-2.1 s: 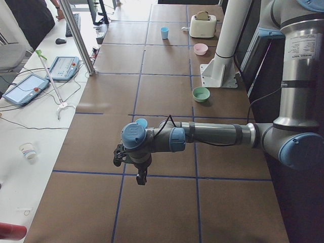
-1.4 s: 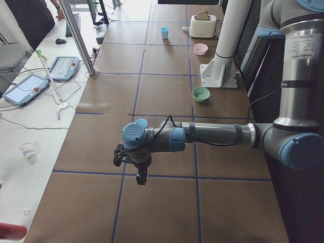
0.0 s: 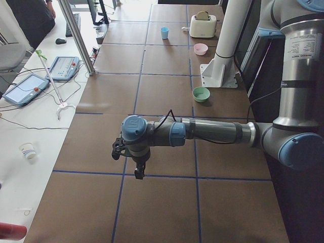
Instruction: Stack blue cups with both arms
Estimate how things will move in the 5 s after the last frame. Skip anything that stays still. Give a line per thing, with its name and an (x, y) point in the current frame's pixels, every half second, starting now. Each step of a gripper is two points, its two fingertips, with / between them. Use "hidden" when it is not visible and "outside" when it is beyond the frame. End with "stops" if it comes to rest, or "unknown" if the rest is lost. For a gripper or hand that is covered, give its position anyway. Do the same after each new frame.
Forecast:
light blue cup: hidden hidden (141, 127) (141, 127) (141, 127) (141, 127) (141, 127) (142, 122) (143, 118) (146, 94) (150, 71)
robot's left gripper: (142, 174)/(146, 156) (143, 147)/(145, 130) (146, 130)/(146, 116) (141, 128)/(142, 114) (140, 132)/(140, 119) (142, 134)/(142, 122) (142, 136)/(143, 124) (142, 134)/(143, 127) (143, 124)/(143, 123) (142, 96)/(142, 95) (152, 72)/(152, 72)

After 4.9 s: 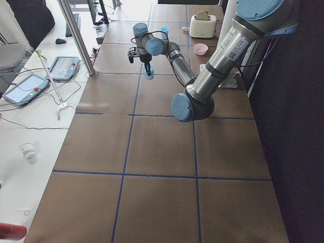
light blue cup: (148, 72) (155, 68) (157, 68) (158, 69) stops
robot's left gripper: (149, 76)/(149, 76) (157, 69)/(157, 68) (160, 71)/(159, 71) (160, 71)/(160, 71) (161, 72)/(160, 66) (160, 65)/(158, 57) (158, 63)/(156, 54) (156, 64)/(154, 54) stops
robot's right gripper: outside outside outside outside (158, 4)/(159, 1) (158, 10)/(159, 7) (158, 22)/(159, 18) (159, 28)/(161, 24) (163, 27)/(165, 23) (164, 30)/(165, 26) (165, 31)/(165, 28)

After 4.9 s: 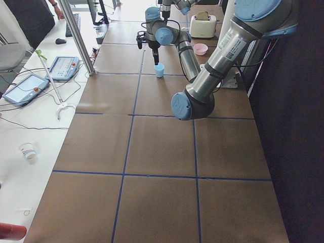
light blue cup: hidden hidden hidden hidden (161, 46) (160, 52) (160, 60) (159, 61) (159, 61) hidden hidden
robot's left gripper: (157, 65)/(155, 55) (155, 66)/(154, 55) (152, 74)/(151, 63) (146, 94)/(148, 84) (142, 104)/(146, 93) (142, 110)/(146, 98) (141, 115)/(146, 103) stops
robot's right gripper: (164, 31)/(165, 28) (165, 30)/(165, 30) (163, 27)/(163, 27) (157, 24)/(157, 24) (161, 39)/(161, 39) (162, 55)/(162, 54) (161, 58)/(161, 58) (160, 58)/(161, 58) (160, 58)/(160, 58) (159, 58)/(161, 55) (157, 55)/(161, 49)

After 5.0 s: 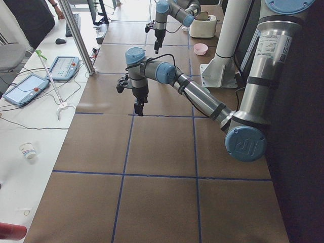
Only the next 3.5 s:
robot's left gripper: (141, 116)/(146, 104) (140, 133)/(145, 119) (139, 163)/(142, 145) (144, 175)/(146, 156) (146, 181)/(148, 161) (146, 187)/(148, 168) stops
robot's right gripper: (157, 54)/(160, 47) (155, 33)/(156, 27) (155, 16)/(154, 11) (155, 5)/(155, 0) (154, 6)/(155, 3) (156, 7)/(157, 4) (156, 4)/(158, 1) (157, 4)/(158, 0)

